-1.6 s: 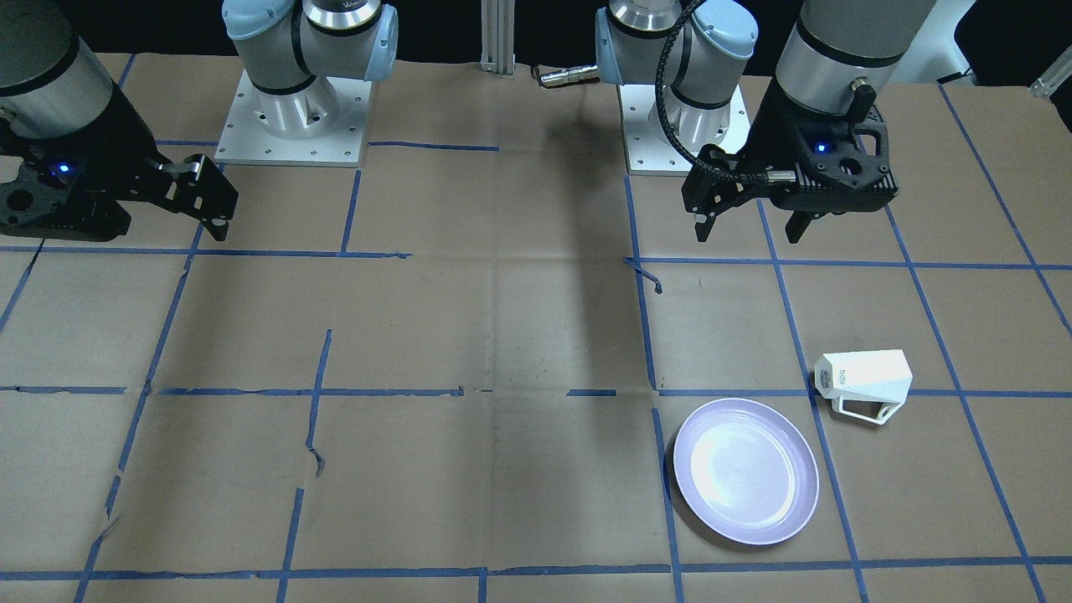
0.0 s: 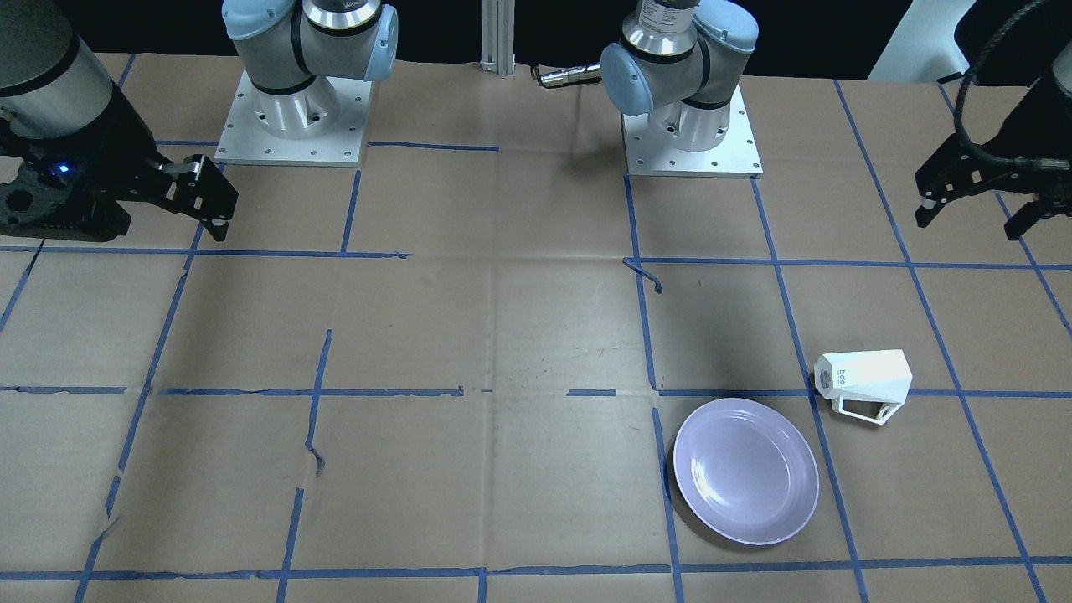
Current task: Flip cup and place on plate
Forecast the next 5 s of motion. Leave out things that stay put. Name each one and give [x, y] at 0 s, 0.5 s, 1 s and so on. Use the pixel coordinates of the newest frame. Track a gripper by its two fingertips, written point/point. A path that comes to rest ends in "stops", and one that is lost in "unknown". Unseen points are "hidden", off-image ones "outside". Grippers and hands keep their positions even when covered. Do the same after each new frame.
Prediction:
white faceted cup: [863, 382] [863, 382] [863, 382] [863, 382] [863, 382] [863, 382] [863, 382] [873, 382] [868, 393] [857, 408] [838, 426]
robot's left gripper: [1002, 234]/[919, 223] [1053, 249]/[980, 234] [1037, 303]/[985, 285] [1003, 353]/[967, 336] [961, 378]/[937, 361] [917, 375]/[905, 358] [892, 377]/[885, 361] [883, 371]/[881, 368] [894, 368]/[893, 366] [863, 388]/[861, 387] [802, 421]/[798, 420]

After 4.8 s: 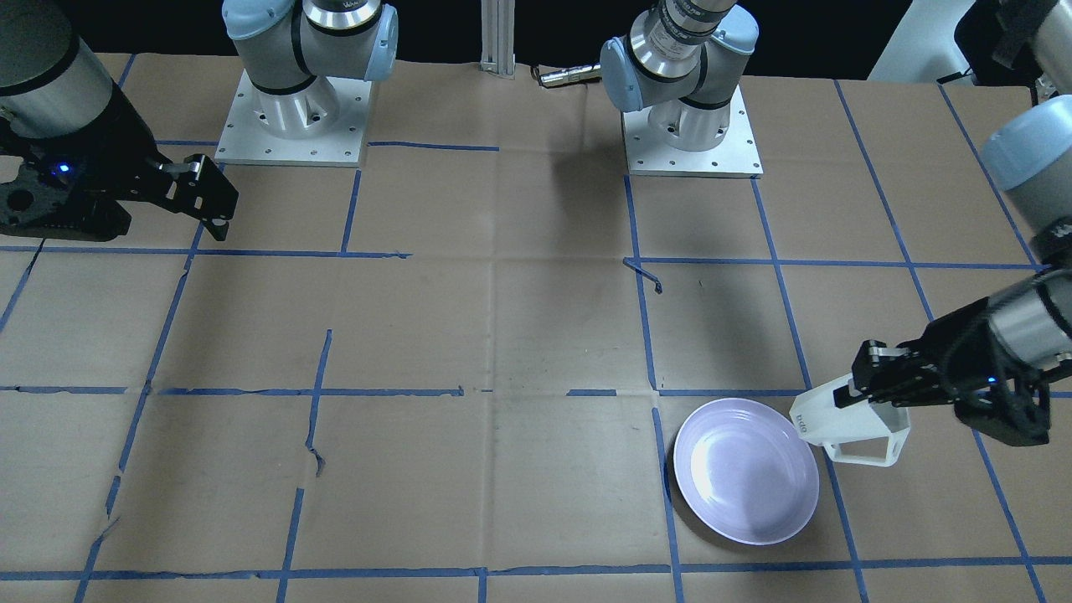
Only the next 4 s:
white faceted cup: [849, 419] [812, 444] [775, 469] [758, 466] [746, 461] [749, 455] stops
robot's left gripper: [820, 411]/[817, 410] [769, 432]/[765, 430] [747, 441]/[744, 440] [734, 440]/[731, 439] [750, 445]/[720, 431] [786, 413]/[713, 392] [778, 327]/[697, 314] [765, 248]/[684, 241] [750, 239]/[669, 234]

